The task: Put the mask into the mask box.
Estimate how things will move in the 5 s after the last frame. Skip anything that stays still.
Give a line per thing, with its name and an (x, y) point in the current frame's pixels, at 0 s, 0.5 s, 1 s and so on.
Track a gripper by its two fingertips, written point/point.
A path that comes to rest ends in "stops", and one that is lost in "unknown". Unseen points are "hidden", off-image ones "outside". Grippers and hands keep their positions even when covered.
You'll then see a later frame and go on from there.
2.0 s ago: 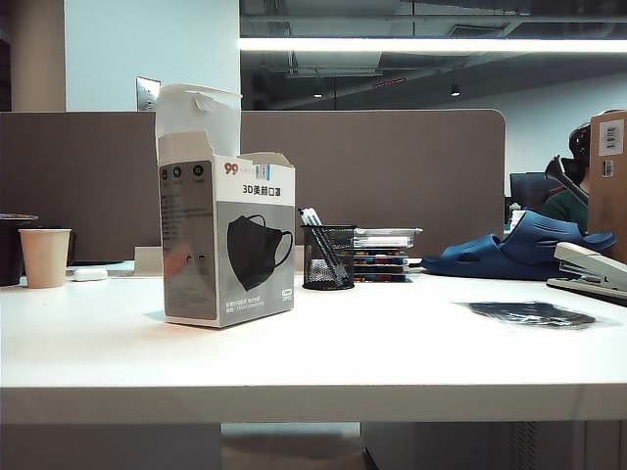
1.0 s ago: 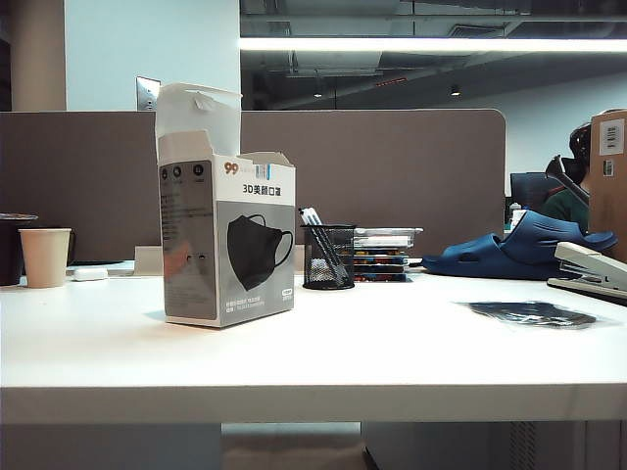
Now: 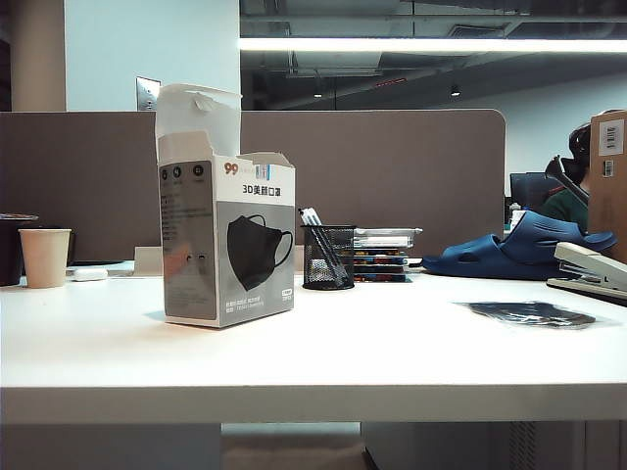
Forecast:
black mask in clear wrapper: (532, 314) (532, 314) (532, 314) (532, 314) (532, 314) (532, 314) (535, 315) (532, 314) (530, 309) (514, 277) (461, 183)
robot's left gripper: outside outside outside (34, 1)/outside (57, 27)/(59, 26) (72, 78)/(83, 75) (78, 78)/(89, 75) (83, 69)/(94, 67) (84, 67)/(95, 65) (76, 68)/(104, 61) (116, 89)/(142, 83)
robot's right gripper: outside outside outside (580, 82)/outside (521, 174)/(588, 196) (496, 256)/(559, 265) (484, 306)/(545, 304) (488, 318)/(550, 312) (516, 313)/(520, 313) (505, 281)/(509, 281) (440, 177)/(442, 178)

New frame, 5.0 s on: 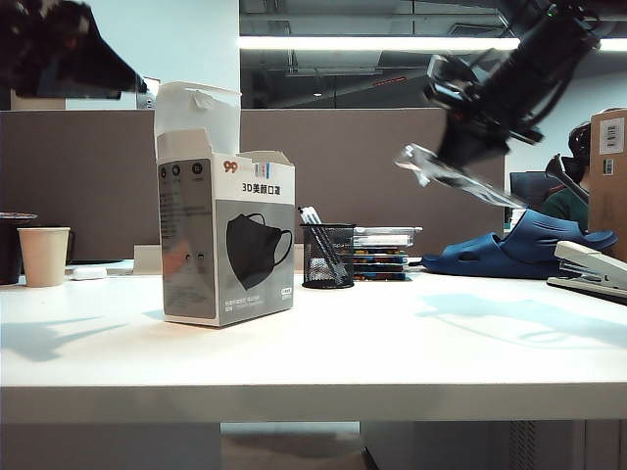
black mask in clear wrapper: (458, 178) (364, 130) (315, 96) (274, 78) (246, 113) (245, 147) (247, 162) (244, 147) (245, 155) (245, 150) (248, 141)
white and grey mask box: (224, 217) (224, 217) (225, 217) (226, 217) (233, 217) (237, 217) (234, 215) stops
robot's left gripper: (119, 93)/(144, 87) (131, 103)/(158, 99) (155, 105)/(178, 100) (173, 102)/(174, 102) (179, 100)/(180, 100) stops
robot's right gripper: (434, 173)/(437, 174) (342, 118)/(345, 119) (301, 76)/(303, 78) (259, 51)/(262, 53) (229, 74)/(232, 76) (230, 113)/(233, 114) (214, 132)/(231, 138) (209, 116)/(232, 127) (207, 124)/(234, 134) (223, 127)/(236, 133) (222, 115)/(239, 125)

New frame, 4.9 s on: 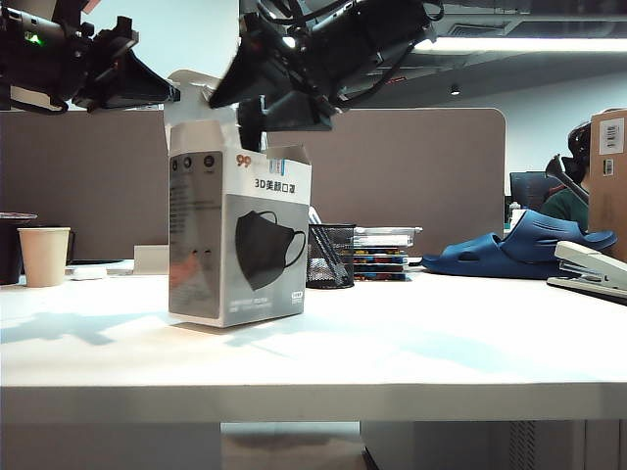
black mask in clear wrapper: (249, 142) (244, 139) (247, 156) (252, 190) (253, 203) (247, 207) stops
white and grey mask box: (236, 211) (236, 211) (235, 213) (232, 211) (230, 211) (225, 215) stops
robot's left gripper: (178, 96)/(180, 95) (179, 96)/(180, 95) (179, 96)/(180, 95) (179, 95)/(180, 95) (175, 97)/(176, 97) (159, 105)/(181, 97) (170, 113)/(201, 93) (98, 30)/(136, 13) outside outside outside
robot's right gripper: (208, 105)/(250, 129) (218, 115)/(236, 127) (196, 106)/(249, 147) (207, 81)/(264, 133) (228, 25)/(286, 80) outside outside outside outside outside outside

